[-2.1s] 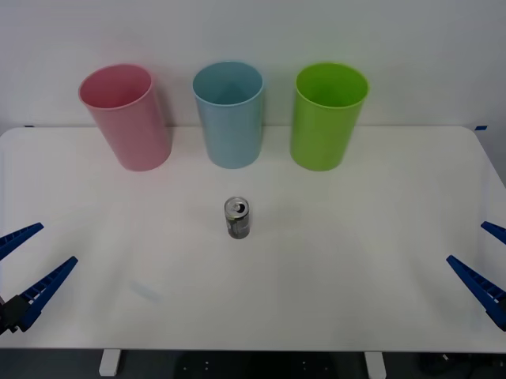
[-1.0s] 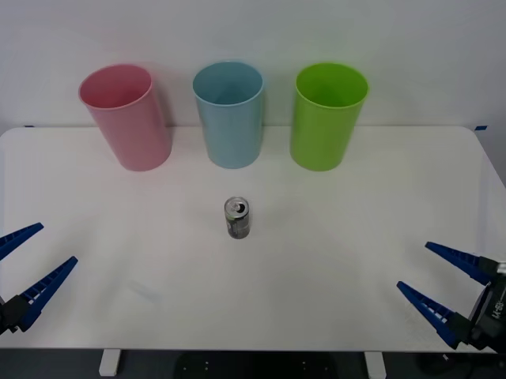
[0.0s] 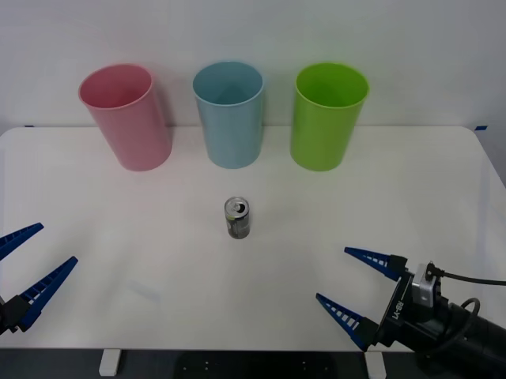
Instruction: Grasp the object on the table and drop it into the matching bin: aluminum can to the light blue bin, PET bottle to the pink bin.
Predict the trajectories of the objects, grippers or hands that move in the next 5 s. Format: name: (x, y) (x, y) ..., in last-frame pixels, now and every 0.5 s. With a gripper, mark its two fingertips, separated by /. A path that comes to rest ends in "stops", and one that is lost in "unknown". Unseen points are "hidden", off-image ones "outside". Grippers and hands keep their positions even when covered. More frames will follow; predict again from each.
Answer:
aluminum soda can: (237, 218) (237, 218) (237, 218) (237, 218) (237, 218) (237, 218) (237, 218) (238, 218) (238, 216) (236, 214) (243, 209)
robot's right gripper: (319, 294)/(345, 251) (283, 287)/(310, 248) (256, 276)/(289, 242) (241, 259)/(277, 230) (229, 243)/(264, 217) (227, 231)/(262, 208) (226, 229)/(261, 205) (225, 229)/(258, 206) (233, 219)/(240, 214) (235, 215)/(236, 215) (236, 215)/(236, 215)

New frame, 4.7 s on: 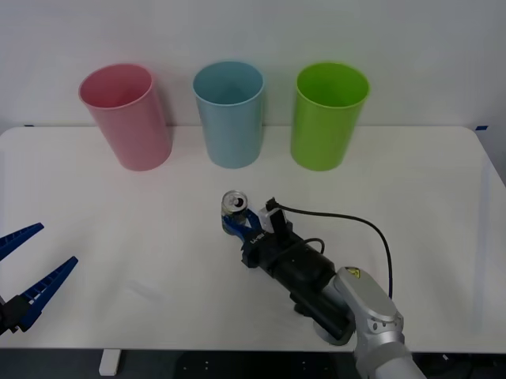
aluminum soda can: (234, 212) (251, 205) (269, 198) (284, 157) (285, 122) (264, 97) (239, 73) (226, 51) (220, 41) (222, 40) hidden
robot's right gripper: (232, 214)/(232, 213) (246, 217)/(247, 216) (265, 200)/(265, 200) (283, 162)/(284, 162) (286, 123)/(286, 123) (257, 98)/(257, 98) (234, 76)/(235, 75) (221, 51)/(221, 51) (216, 43)/(217, 43) (216, 42)/(221, 41) (198, 44)/(239, 37)

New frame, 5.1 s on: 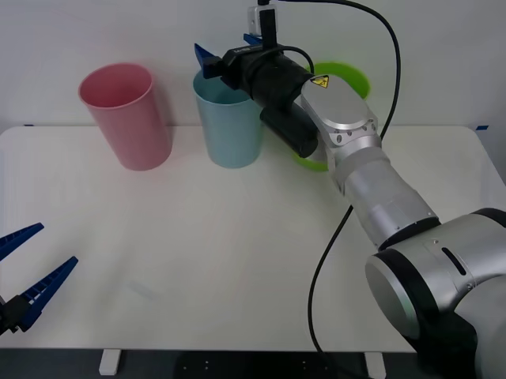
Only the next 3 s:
robot's right gripper: (196, 44)/(241, 36) (202, 40)/(246, 31) (224, 63)/(266, 47) (260, 114)/(297, 87) (305, 180)/(338, 141) (351, 228)/(378, 182) (390, 263)/(417, 216)

